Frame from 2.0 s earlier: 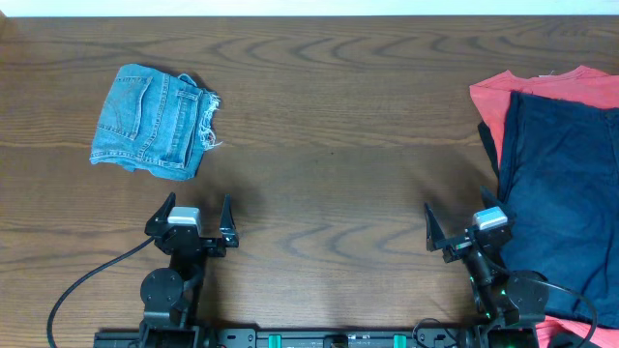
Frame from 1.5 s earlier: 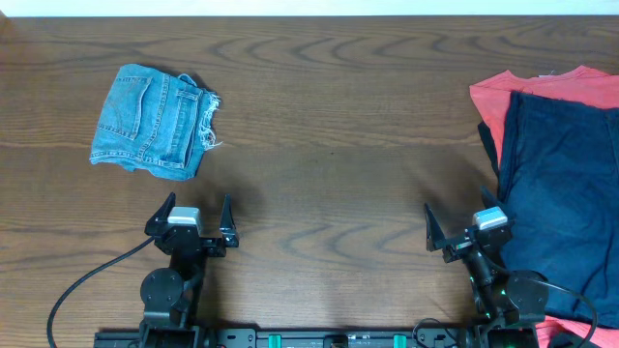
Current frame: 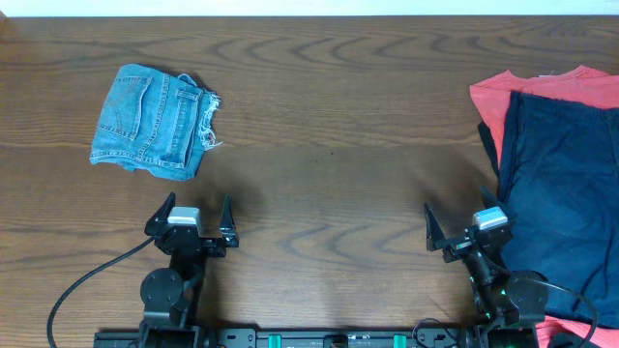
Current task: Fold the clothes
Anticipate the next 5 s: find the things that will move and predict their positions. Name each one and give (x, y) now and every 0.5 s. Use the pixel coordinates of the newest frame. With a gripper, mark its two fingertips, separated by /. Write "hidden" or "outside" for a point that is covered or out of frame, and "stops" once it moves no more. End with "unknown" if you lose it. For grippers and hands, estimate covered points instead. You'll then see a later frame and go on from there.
navy blue shorts: (563, 205) (563, 205) (563, 205) (563, 205) (563, 205) (563, 205) (563, 205) (563, 205) (561, 189) (487, 179) (444, 187)
robot's left gripper: (177, 195)/(228, 199) (177, 195)/(228, 199) (178, 195)/(229, 199) (211, 192)/(259, 212) (203, 165)/(253, 180) (211, 150)/(258, 154) (213, 160)/(260, 163) (213, 161)/(260, 163) (213, 161)/(259, 163) (180, 149)/(231, 148) (140, 142)/(197, 137)
robot's right gripper: (426, 205)/(477, 188) (426, 205)/(477, 188) (425, 205)/(476, 188) (412, 215)/(457, 191) (430, 187)/(481, 172) (425, 134)/(472, 131) (509, 117)/(543, 138) (525, 145)/(532, 149) (560, 102)/(560, 102) (463, 56)/(464, 56) (342, 100)/(385, 86)

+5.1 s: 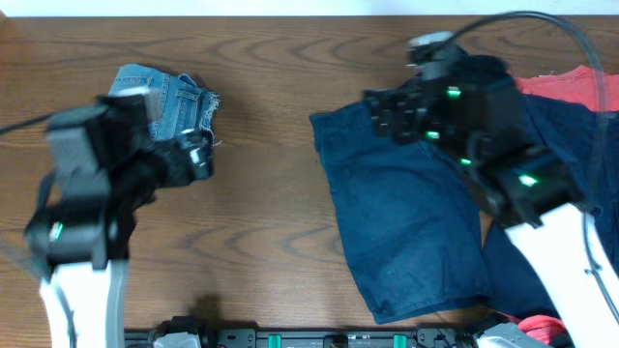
navy blue shorts: (441, 191) (439, 191) (439, 191) (439, 191) (439, 191) (407, 189) (328, 182) (315, 181) stops
robot's left gripper: (163, 137)/(217, 134) (275, 116)/(310, 122) (299, 119)/(327, 126) (313, 116)/(330, 121) (317, 122)/(327, 124) (281, 131)/(282, 131) (190, 164)/(191, 164) (184, 149)/(206, 144) (187, 161)/(211, 155) stops
robot's right gripper: (373, 93)/(417, 84) (439, 122)/(483, 127) (440, 131)/(484, 138) (441, 134)/(484, 140) (442, 137)/(484, 143) (451, 136)/(489, 142) (458, 141)/(495, 151) (436, 137)/(462, 144) (428, 137)/(441, 142) (429, 147)/(443, 153) (435, 123)/(435, 123)

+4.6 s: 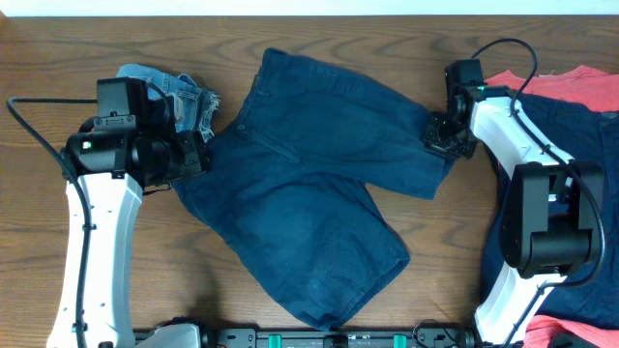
navy blue shorts: (312, 182) (314, 181) (315, 180) (315, 180) (315, 180) (318, 180) (324, 180) (324, 180) (325, 180) (325, 180) (342, 177)
robot's left gripper: (187, 160)/(211, 154) (187, 160)/(211, 155) (186, 161)/(213, 154) (201, 165)/(231, 160) (215, 169)/(245, 168) (209, 169)/(240, 168) (212, 176)/(241, 174) (214, 179)/(243, 177) (226, 164)/(245, 164) (241, 183)/(244, 183) (234, 182)/(247, 182)
robot's right gripper: (431, 145)/(440, 149) (442, 111)/(442, 111) (477, 96)/(494, 111) (433, 137)/(447, 142) (413, 184)/(434, 192) (440, 171)/(440, 171) (444, 132)/(444, 132) (442, 151)/(442, 151) (442, 157)/(465, 166) (416, 182)/(438, 188) (407, 244)/(407, 244)

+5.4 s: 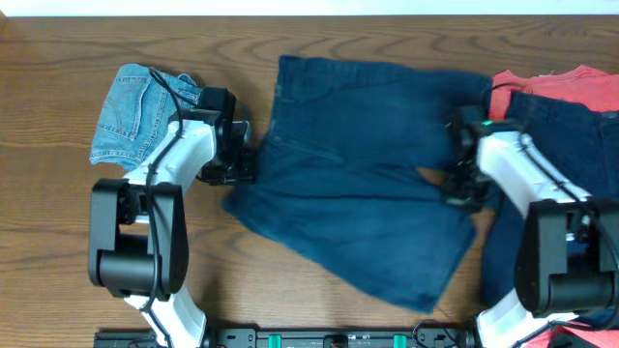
navy blue shorts: (368, 173) (374, 173) (337, 186) (317, 188) (335, 181) (363, 172) (363, 172) (363, 172) (362, 172) (358, 174) (346, 177)
robot's left gripper: (234, 180)/(255, 180) (232, 191)/(258, 190) (204, 216)/(205, 216) (178, 207)/(188, 203) (185, 205)/(195, 201) (218, 205)/(226, 202) (205, 222)/(231, 216) (233, 261)/(253, 250) (252, 263)/(261, 259) (243, 252)/(244, 251) (224, 245)/(225, 245)
robot's right gripper: (466, 207)/(471, 208) (452, 166)/(476, 172) (437, 176)/(459, 181) (396, 234)/(414, 233) (453, 199)/(453, 199) (451, 158)/(478, 163) (441, 169)/(474, 177) (435, 192)/(466, 204) (431, 203)/(461, 215) (433, 214)/(462, 226) (435, 256)/(449, 263)

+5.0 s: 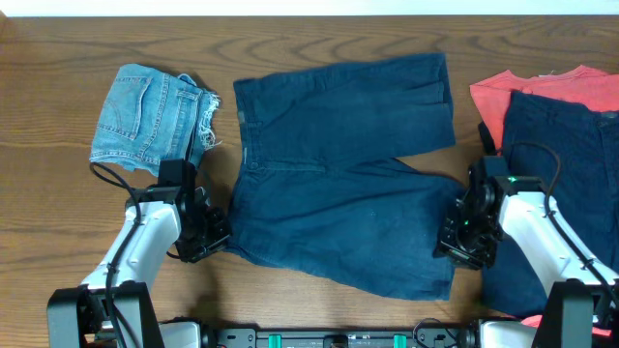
navy blue shorts: (346, 177) (346, 177) (346, 178) (346, 178) (346, 179) (334, 172) (335, 166) (334, 162) (334, 160) (334, 160) (336, 165)
robot's left gripper: (224, 245)/(225, 245) (224, 246)/(225, 245) (224, 245)/(225, 245) (224, 246)/(225, 245) (223, 247)/(225, 246) (214, 242)/(215, 242) (213, 256)/(214, 256) (206, 213)/(207, 213) (207, 167)/(208, 167) (198, 167)/(222, 159) (217, 201)/(237, 196)
robot's right gripper: (435, 256)/(449, 263) (438, 279)/(442, 281) (424, 295)/(444, 307) (423, 294)/(449, 310) (436, 302)/(436, 302) (442, 244)/(442, 244) (488, 160)/(488, 160) (472, 124)/(472, 124) (445, 83)/(445, 83) (419, 104)/(449, 115) (431, 155)/(456, 161)

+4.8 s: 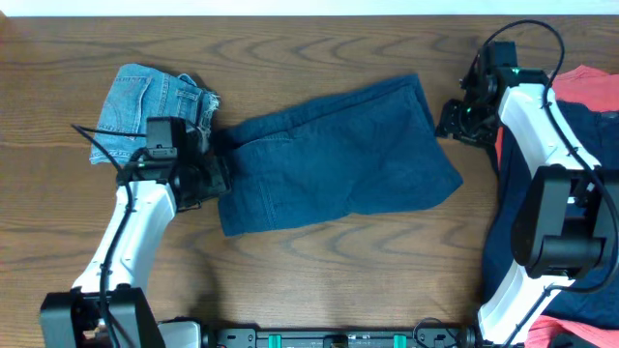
navy blue shorts: (335, 159) (338, 174) (341, 188) (343, 199) stops
robot's left gripper: (209, 186)/(233, 179) (228, 203)/(230, 202) (225, 229)/(228, 228) (204, 183)/(235, 178) (227, 189)/(231, 189) (231, 180)/(232, 180) (226, 178)/(234, 177) (221, 185)/(239, 182) (213, 193)/(234, 189) (213, 192)/(234, 188) (215, 187)/(234, 184)
robot's right gripper: (436, 134)/(460, 141) (428, 167)/(433, 168) (452, 209)/(478, 217) (438, 144)/(466, 152) (432, 145)/(457, 152) (432, 151)/(432, 151) (429, 139)/(450, 143) (426, 157)/(432, 159) (424, 150)/(438, 152) (420, 150)/(420, 150) (434, 151)/(434, 151)

